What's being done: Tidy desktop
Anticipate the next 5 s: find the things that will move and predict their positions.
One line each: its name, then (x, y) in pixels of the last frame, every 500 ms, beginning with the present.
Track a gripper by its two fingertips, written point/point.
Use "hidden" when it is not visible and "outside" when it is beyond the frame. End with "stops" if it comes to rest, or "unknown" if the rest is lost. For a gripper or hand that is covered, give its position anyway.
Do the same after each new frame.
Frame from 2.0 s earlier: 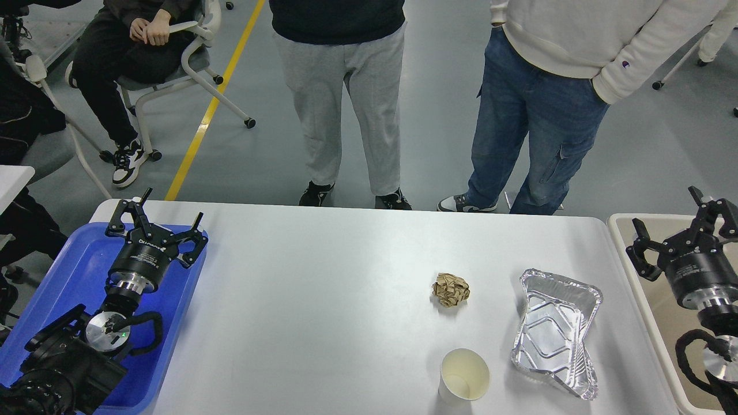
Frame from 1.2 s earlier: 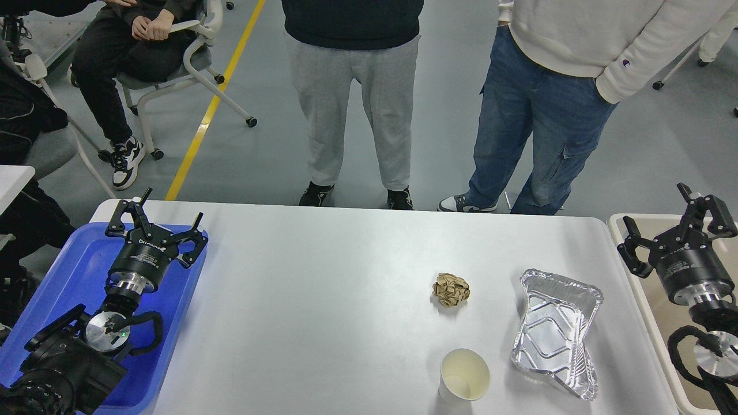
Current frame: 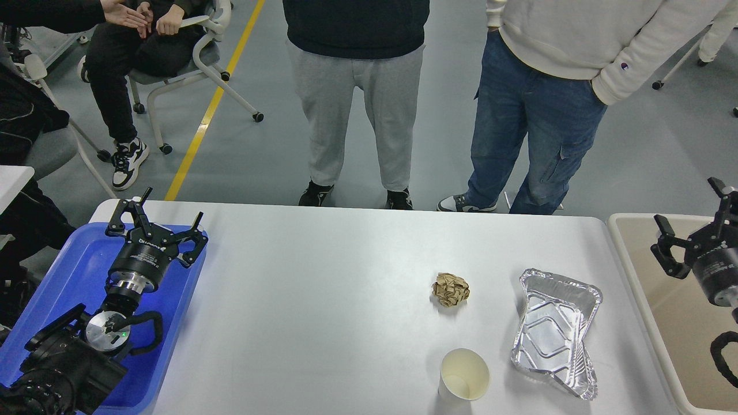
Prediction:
robot's right gripper: (723, 178)/(671, 211) (736, 157)/(683, 193) (690, 142)/(657, 186) (609, 183)/(621, 214) (552, 235)/(580, 246) (495, 278)/(527, 272) (458, 324)/(488, 300) (451, 354)/(478, 324) (449, 358)/(474, 330) (456, 352)/(460, 347) (456, 356)/(456, 356)

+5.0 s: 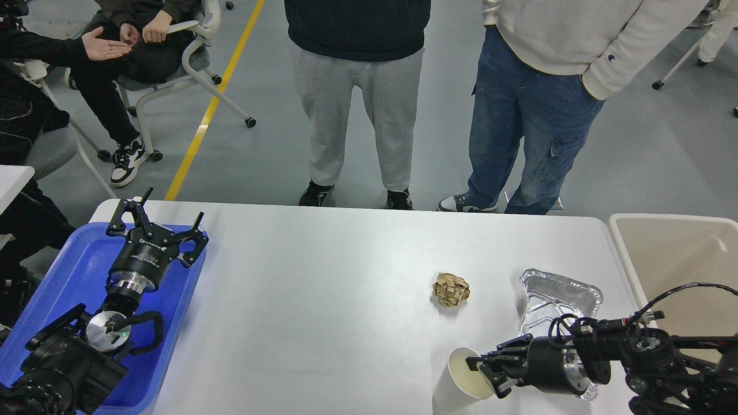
white paper cup: (462, 380) (474, 356) (479, 317) (481, 265) (487, 227) (499, 212) (536, 196) (586, 166) (651, 158) (692, 173) (730, 190)
robot's right gripper: (457, 355)/(457, 355) (464, 338)/(464, 338) (475, 297)/(475, 297) (473, 238)/(473, 238) (480, 197)/(480, 197) (486, 183)/(486, 183) (529, 169)/(529, 169) (604, 137)/(604, 137) (678, 137)/(678, 137) outside outside

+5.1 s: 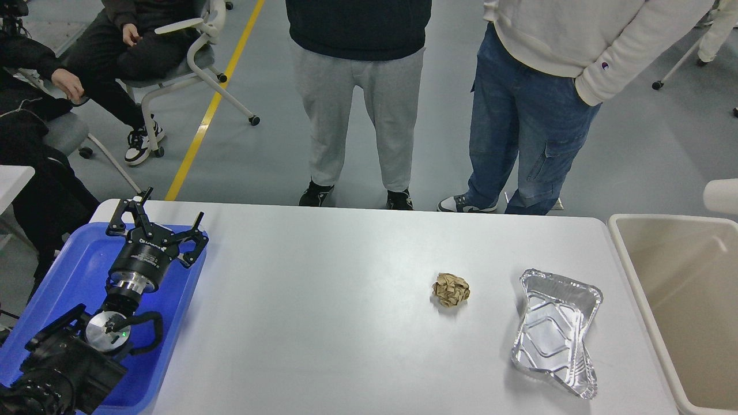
white paper cup: (731, 196) (731, 238) (730, 281) (728, 297) (728, 300) hidden hidden hidden hidden hidden hidden
robot's right gripper: outside outside outside outside outside outside outside outside outside outside/(698, 211) (689, 193)/(640, 220)

